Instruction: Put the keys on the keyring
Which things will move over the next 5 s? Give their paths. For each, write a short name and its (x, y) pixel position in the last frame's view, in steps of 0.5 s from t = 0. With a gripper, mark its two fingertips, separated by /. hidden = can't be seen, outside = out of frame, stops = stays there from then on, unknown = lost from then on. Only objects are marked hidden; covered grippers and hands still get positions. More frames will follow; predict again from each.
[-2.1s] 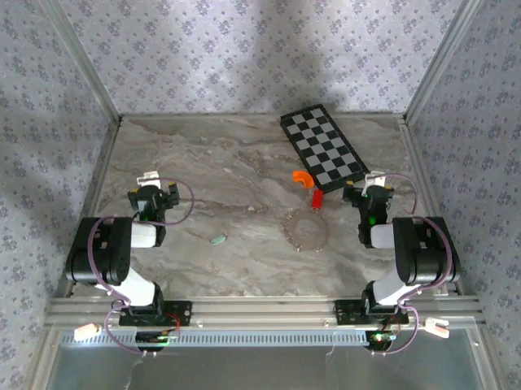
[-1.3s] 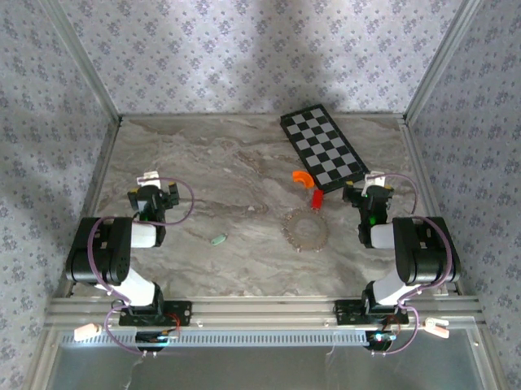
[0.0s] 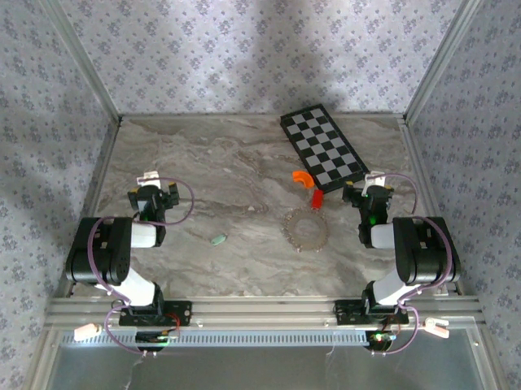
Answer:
robot's left gripper: (139, 190)/(167, 184) (139, 190)/(167, 184) (140, 189)/(168, 184) (138, 187)/(167, 181) (154, 181)/(184, 180) (180, 189)/(208, 190) (205, 205)/(231, 209) (220, 217)/(243, 226) (225, 216)/(246, 226) (230, 215)/(250, 225) (233, 214)/(252, 224)
robot's right gripper: (352, 183)/(381, 187) (352, 183)/(380, 187) (352, 182)/(380, 185) (346, 179)/(376, 180) (357, 170)/(389, 176) (337, 190)/(367, 193) (307, 216)/(336, 212) (296, 233)/(319, 229) (290, 237)/(302, 234) (287, 240)/(297, 236) (287, 240)/(294, 237)

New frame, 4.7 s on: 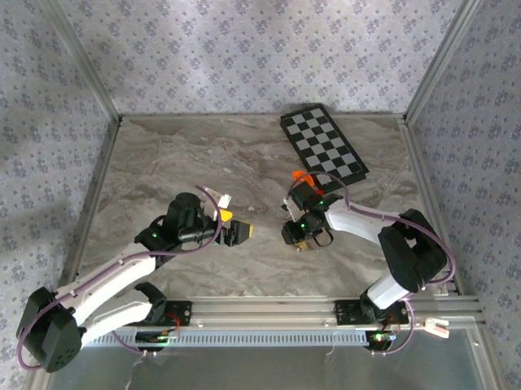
large metal keyring: (305, 229) (305, 229) (305, 229) (305, 229) (305, 229) (305, 229) (305, 229) (304, 229) (298, 227) (284, 237) (271, 247)
robot's left gripper: (232, 215)/(251, 225) (233, 213)/(252, 224) (232, 213)/(252, 224) (232, 213)/(251, 224) (232, 214)/(251, 224) (231, 214)/(250, 225) (230, 212)/(249, 224) (230, 212)/(249, 224) (228, 210)/(247, 223) (238, 218)/(249, 233) (247, 229)/(249, 242)
robot's right gripper: (287, 239)/(296, 236) (287, 241)/(294, 238) (285, 243)/(293, 239) (284, 246)/(291, 242) (288, 244)/(292, 242) (291, 242)/(293, 241) (291, 243)/(294, 241) (293, 242)/(294, 241) (294, 234)/(295, 233) (289, 231)/(289, 231) (275, 233)/(275, 233)

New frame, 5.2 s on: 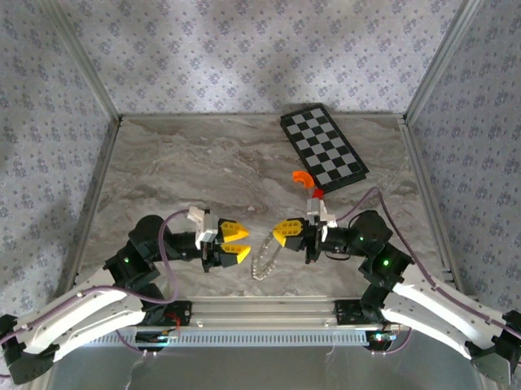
large metal keyring: (266, 253) (269, 245) (269, 246) (270, 247) (270, 248) (269, 248) (263, 248) (262, 252) (258, 262) (261, 266) (261, 265)
robot's left gripper: (249, 233)/(250, 246) (257, 230)/(258, 240) (262, 230)/(262, 238) (266, 229)/(267, 233) (268, 229)/(268, 234) (270, 231)/(270, 234) (265, 236)/(265, 236) (260, 241)/(260, 241) (259, 250)/(259, 250) stops
robot's right gripper: (274, 232)/(274, 231) (272, 234)/(272, 234) (272, 235)/(272, 235) (272, 237)/(272, 237) (273, 236)/(273, 236) (273, 235)/(273, 235) (277, 244)/(279, 228) (274, 250)/(277, 236) (274, 261)/(275, 246) (268, 261)/(269, 249) (265, 257)/(267, 249)

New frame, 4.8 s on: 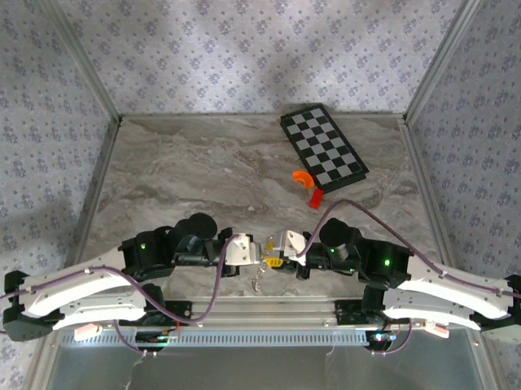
robot's left gripper: (261, 253)/(261, 253) (261, 253)/(261, 253) (261, 249)/(261, 253) (254, 244)/(256, 256) (253, 247)/(255, 261) (253, 250)/(254, 261) (255, 250)/(256, 261) stops
robot's right gripper: (266, 259)/(267, 249) (264, 257)/(266, 249) (266, 253)/(266, 252) (265, 257)/(265, 257) (263, 255)/(263, 255) (263, 258)/(263, 258) stops

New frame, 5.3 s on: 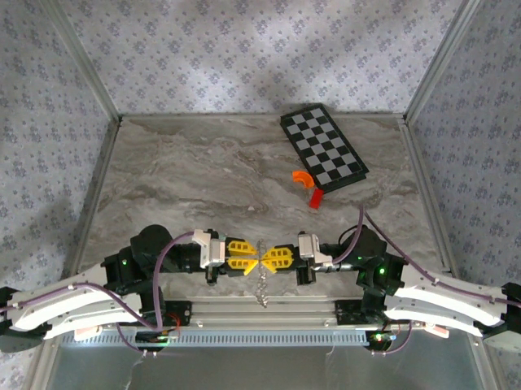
large metal keyring: (261, 274) (262, 270) (260, 271) (260, 271) (253, 268) (247, 265) (240, 262) (227, 263) (226, 267) (217, 267) (212, 267)
robot's left gripper: (258, 252)/(258, 260) (258, 254)/(258, 260) (260, 255)/(260, 261) (260, 257)/(260, 259) (257, 256)/(257, 256) (252, 244)/(252, 244) (236, 247)/(236, 247) (223, 251)/(223, 251) (221, 254)/(221, 254) (212, 254)/(212, 254) (206, 255)/(206, 255)
robot's right gripper: (262, 261)/(262, 260) (262, 261)/(262, 260) (263, 261)/(263, 261) (263, 261)/(263, 261) (269, 268)/(269, 246) (276, 247)/(283, 219) (272, 226)/(285, 211) (256, 228)/(266, 214) (241, 233)/(246, 220) (228, 234)/(234, 220) (226, 238)/(229, 227)

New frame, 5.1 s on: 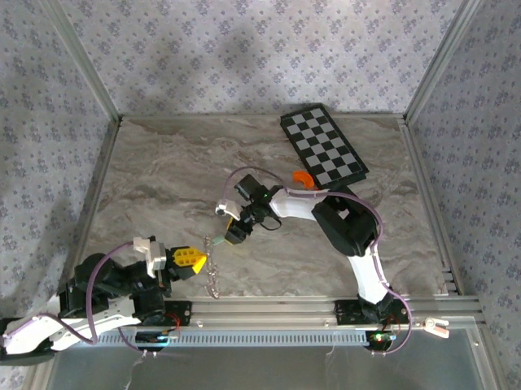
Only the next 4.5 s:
key with green tag: (220, 239) (220, 239) (220, 239) (221, 239) (243, 241) hidden hidden hidden (275, 258) (275, 258)
robot's right gripper: (226, 240)/(229, 230) (227, 238)/(229, 233) (226, 238)/(227, 236) (226, 237)/(226, 237) (249, 239)/(249, 238) (271, 253)/(272, 253) (281, 262)/(282, 261) (280, 263)/(283, 260) (280, 268)/(291, 259) (281, 269)/(288, 262)

